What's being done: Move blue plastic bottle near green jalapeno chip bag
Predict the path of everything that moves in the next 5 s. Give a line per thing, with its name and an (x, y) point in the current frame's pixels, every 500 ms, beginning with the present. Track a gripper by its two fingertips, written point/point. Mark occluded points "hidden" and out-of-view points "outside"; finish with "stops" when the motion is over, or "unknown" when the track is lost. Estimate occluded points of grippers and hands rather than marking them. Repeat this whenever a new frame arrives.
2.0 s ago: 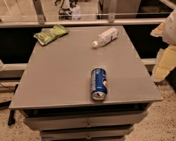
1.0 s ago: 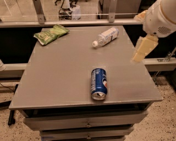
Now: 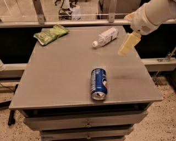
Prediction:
clear plastic bottle with white cap: (107, 37) (107, 37) (107, 37) (107, 37) (107, 37) (107, 37) (106, 36) (105, 35) (105, 35) (100, 31) (95, 28)
robot gripper: (120, 54)/(125, 18) (112, 52)/(116, 18) (104, 50)/(106, 18) (101, 48)/(102, 18) (101, 48)/(101, 20) (103, 48)/(101, 23) (102, 44)/(101, 29) (102, 43)/(100, 29) (101, 43)/(99, 28) (96, 40)/(94, 25) (92, 37)/(88, 21)

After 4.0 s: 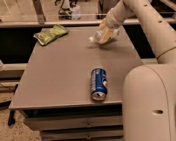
clear plastic bottle with white cap: (105, 35) (100, 31) (95, 28) (87, 25) (72, 25) (64, 28) (60, 30) (59, 32) (60, 32) (62, 32) (62, 31)
robot gripper: (101, 43)/(99, 28) (96, 40)/(94, 25) (92, 37)/(88, 21) (85, 34)/(79, 18) (73, 35)/(64, 20) (67, 37)/(56, 23) (63, 39)/(53, 26) (62, 41)/(52, 28) (64, 42)/(54, 28) (66, 41)/(56, 28) (64, 40)/(54, 27)

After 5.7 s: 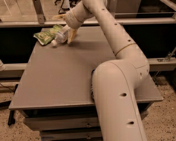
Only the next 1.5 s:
clear plastic bottle with white cap: (63, 34) (65, 34) (66, 34) (67, 34)
robot gripper: (69, 44)/(53, 17) (74, 41)/(60, 11) (79, 39)/(66, 5) (83, 37)/(71, 1)

